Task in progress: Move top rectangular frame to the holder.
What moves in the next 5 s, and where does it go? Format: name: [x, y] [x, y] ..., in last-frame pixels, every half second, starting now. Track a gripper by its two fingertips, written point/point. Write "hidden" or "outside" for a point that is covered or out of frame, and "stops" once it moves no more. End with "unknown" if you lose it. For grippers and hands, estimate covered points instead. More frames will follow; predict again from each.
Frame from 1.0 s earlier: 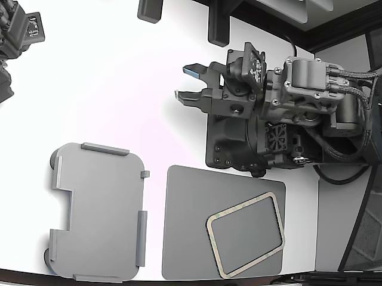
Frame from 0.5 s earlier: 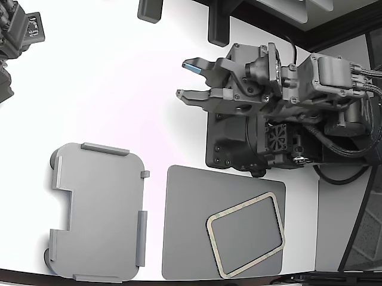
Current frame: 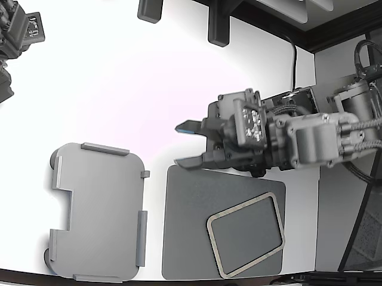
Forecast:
beige rectangular frame: [247, 234] [247, 234] [247, 234] [247, 234] [247, 234] [247, 234] [247, 234] [247, 234] [247, 240] [231, 267] [180, 275]
right gripper: [175, 129]/[175, 161] [197, 188]/[199, 217] [218, 202]/[221, 228] [224, 202]/[228, 227] [227, 203]/[231, 226] [225, 204]/[230, 225] [224, 206]/[230, 223] [223, 207]/[230, 220] [227, 212]/[229, 217] [218, 224]/[216, 229] [193, 224]/[190, 230]

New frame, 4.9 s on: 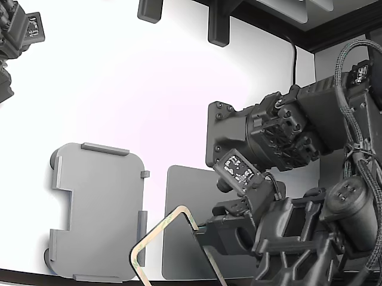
beige rectangular frame: [186, 280] [156, 256] [127, 232] [103, 213] [104, 212] [104, 212] [104, 212] [103, 211] [102, 210] [100, 211] [99, 212]
right gripper: [198, 226]/[194, 232] [177, 213]/[174, 219] [156, 200]/[153, 205] [139, 189]/[137, 194] [138, 188]/[136, 193] [138, 188]/[136, 192] [137, 187]/[136, 192] [137, 187]/[135, 191] [139, 183]/[134, 191] [146, 157]/[131, 167] [162, 99]/[144, 114]

